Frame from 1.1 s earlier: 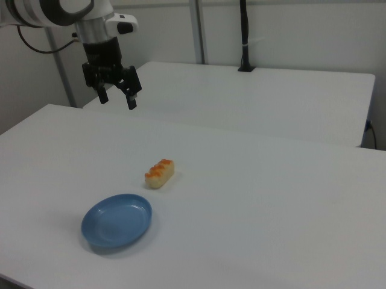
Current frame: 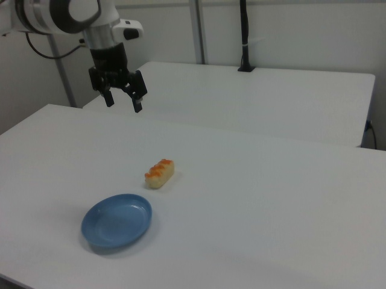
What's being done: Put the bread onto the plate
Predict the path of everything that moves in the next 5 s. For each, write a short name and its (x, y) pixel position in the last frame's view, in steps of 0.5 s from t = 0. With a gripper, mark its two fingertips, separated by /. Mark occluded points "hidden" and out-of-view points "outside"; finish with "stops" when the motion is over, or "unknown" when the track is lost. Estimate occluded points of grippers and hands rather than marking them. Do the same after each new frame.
bread with orange top: (160, 174) (160, 174) (160, 174) (160, 174) (160, 174) (153, 174) (144, 180) (131, 195) (121, 209) (118, 214) (116, 217)
gripper: (138, 111)/(112, 107) (154, 134)/(130, 129) (162, 158)/(139, 154) (169, 170)/(147, 167) (169, 177)/(150, 173) (164, 175)/(155, 173) (150, 179)/(140, 177) (131, 200)/(121, 198) (130, 210)/(115, 208) (134, 205)/(109, 202) (133, 166)/(108, 163)

